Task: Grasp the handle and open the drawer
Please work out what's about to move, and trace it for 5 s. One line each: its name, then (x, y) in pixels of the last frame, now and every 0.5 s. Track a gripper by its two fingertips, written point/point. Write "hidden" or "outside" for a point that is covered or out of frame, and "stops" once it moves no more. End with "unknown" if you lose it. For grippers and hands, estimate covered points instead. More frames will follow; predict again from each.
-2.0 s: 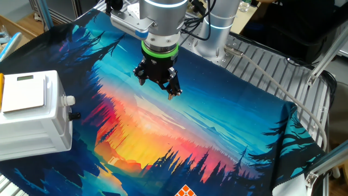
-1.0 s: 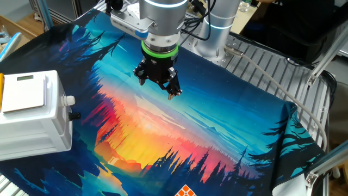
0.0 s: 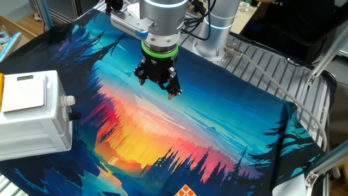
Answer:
black two-finger gripper: (142, 84)/(170, 99) (143, 85)/(168, 99) (147, 84)/(160, 97) (150, 83)/(154, 95) (141, 84)/(145, 97) (132, 86)/(136, 98) (120, 88)/(125, 100) (108, 89)/(112, 102) (102, 89)/(105, 102) stops

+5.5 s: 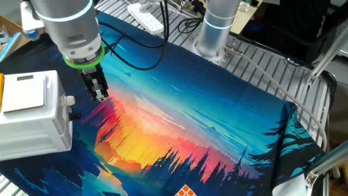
black two-finger gripper: (98, 89)/(102, 101) (99, 88)/(103, 101) (100, 88)/(103, 101) (100, 88)/(103, 100) (95, 95)/(97, 108) (91, 96)/(93, 108) (85, 96)/(88, 109) (84, 97)/(87, 110) (85, 97)/(88, 109) (88, 96)/(91, 108) (72, 91)/(75, 103)

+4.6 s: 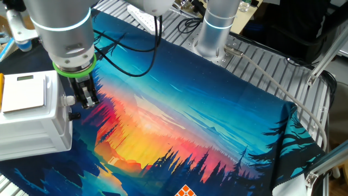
black two-finger gripper: (89, 95)/(92, 108) (72, 91)/(75, 103) (70, 90)/(72, 102) (66, 90)/(68, 101) (65, 88)/(67, 100) (66, 89)/(67, 102) (67, 91)/(69, 104) (67, 92)/(69, 105) (67, 93)/(69, 106) (66, 95)/(67, 107) (64, 96)/(66, 108)

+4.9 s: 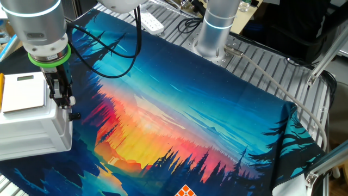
translucent drawer with white knob: (34, 105) (34, 105) (34, 105) (34, 105) (34, 105) (34, 105) (35, 105) (36, 105) (40, 103) (42, 102) (45, 102)
white digital scale: (23, 93) (23, 93) (23, 93) (23, 93) (23, 93) (23, 93) (25, 93) (25, 92) (29, 91) (30, 90) (31, 89)
black two-finger gripper: (64, 96)/(65, 108) (66, 95)/(67, 108) (66, 95)/(68, 108) (68, 96)/(69, 106) (69, 97)/(70, 106) (69, 97)/(70, 106) (70, 97)/(71, 106) (73, 96)/(74, 105) (77, 95)/(78, 104) (80, 94)/(82, 102) (85, 93)/(86, 102)

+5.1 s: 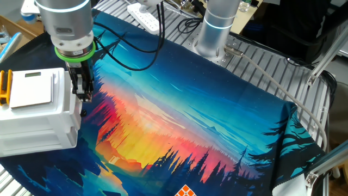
translucent drawer with white knob: (46, 102) (49, 102) (52, 101) (57, 101) (61, 100) (63, 99) stops
black two-finger gripper: (85, 93)/(86, 102) (88, 93)/(89, 102) (92, 93)/(93, 102) (97, 93)/(98, 101) (101, 91)/(102, 100) (103, 90)/(104, 99) (104, 89)/(105, 98) (104, 89)/(105, 98) (104, 89)/(105, 101) stops

